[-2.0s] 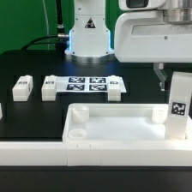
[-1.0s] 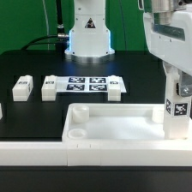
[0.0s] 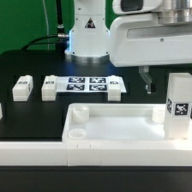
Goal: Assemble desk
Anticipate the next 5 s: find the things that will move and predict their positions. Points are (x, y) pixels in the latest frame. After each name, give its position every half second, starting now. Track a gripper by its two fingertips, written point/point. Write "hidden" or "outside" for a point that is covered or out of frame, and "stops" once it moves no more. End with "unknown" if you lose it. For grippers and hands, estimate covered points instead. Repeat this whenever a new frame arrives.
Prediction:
white desk leg: (179, 107) (179, 107) (179, 107) (178, 107) (181, 108) (178, 107) (175, 107) stops
white desk top: (128, 125) (128, 125) (128, 125) (128, 125) (128, 123) (126, 123) (124, 124) stops
gripper: (158, 92)/outside (172, 94)/outside (171, 93)/(190, 95) (169, 91)/(180, 96) (176, 90)/(180, 96) (181, 89)/(180, 96) (189, 78)/(189, 90) outside (188, 50)/outside (176, 46)/outside (150, 61)/(184, 61)

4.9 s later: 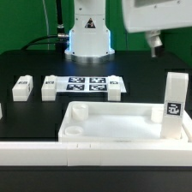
white desk leg: (114, 88) (114, 88) (114, 88) (114, 88) (114, 88) (114, 88) (114, 88) (114, 88) (114, 88) (114, 86) (112, 76)
gripper: (160, 57)/outside (144, 68)/(179, 68) (115, 81)/(147, 78) (107, 83)/(137, 79) (101, 84)/(130, 83) (99, 86)/(127, 87) (102, 93)/(130, 92) (101, 94)/(129, 93) (104, 93)/(131, 92) (108, 93)/(125, 93) (110, 93)/(122, 93)

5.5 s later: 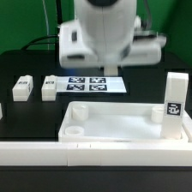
white desk leg: (111, 67) (109, 63) (90, 44) (80, 49) (66, 57) (42, 59) (47, 63) (73, 71) (46, 73) (45, 75) (82, 74)
gripper: (104, 70)/(117, 70) (105, 62)/(118, 61) (84, 42)/(100, 40) (73, 43)/(89, 41) (55, 33)/(73, 31) (28, 32)/(48, 32) (32, 38)/(51, 41) (73, 43)/(93, 44) (43, 40)/(63, 41) (38, 57)/(57, 57) (70, 50)/(90, 49)

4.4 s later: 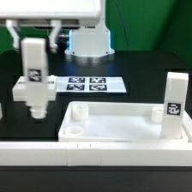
white desk leg: (175, 107) (175, 107) (175, 107) (175, 107) (175, 106) (176, 105) (177, 104) stops
white desk leg: (35, 76) (83, 71) (80, 85) (74, 89) (73, 92) (75, 95) (76, 99) (78, 101) (78, 101) (78, 101) (80, 101)
gripper: (29, 53)/(48, 53) (72, 47)/(91, 46) (70, 59)/(89, 58) (64, 66)/(83, 65) (60, 68)/(79, 66) (59, 72)/(78, 71) (65, 78)/(84, 77) (64, 76)/(90, 76) (56, 76)/(98, 76) (59, 74)/(102, 72) (68, 78)/(110, 70)

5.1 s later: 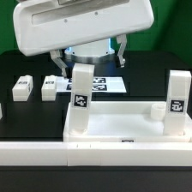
white desk leg: (81, 101) (82, 101) (82, 101) (82, 101) (78, 101) (75, 101) (73, 101) stops
gripper: (72, 78)/(113, 69) (63, 75)/(103, 67) (61, 72)/(103, 65) (59, 85)/(100, 79) (68, 85)/(87, 82) (68, 85)/(83, 85) (71, 85)/(76, 88) (61, 85)/(90, 84) (56, 88)/(95, 81) (58, 91)/(93, 83) (63, 89)/(81, 87)

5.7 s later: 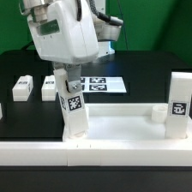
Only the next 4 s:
white desk leg: (72, 102) (78, 102) (78, 102) (78, 102) (79, 102) (79, 102) (79, 103) (78, 103) (77, 103)
gripper: (66, 89)/(73, 91) (58, 90)/(93, 86) (55, 93)/(94, 83) (62, 91)/(81, 86) (66, 90)/(84, 89) (75, 88)/(83, 93) (84, 88)/(91, 97) (68, 86)/(98, 91) (54, 82)/(95, 79)

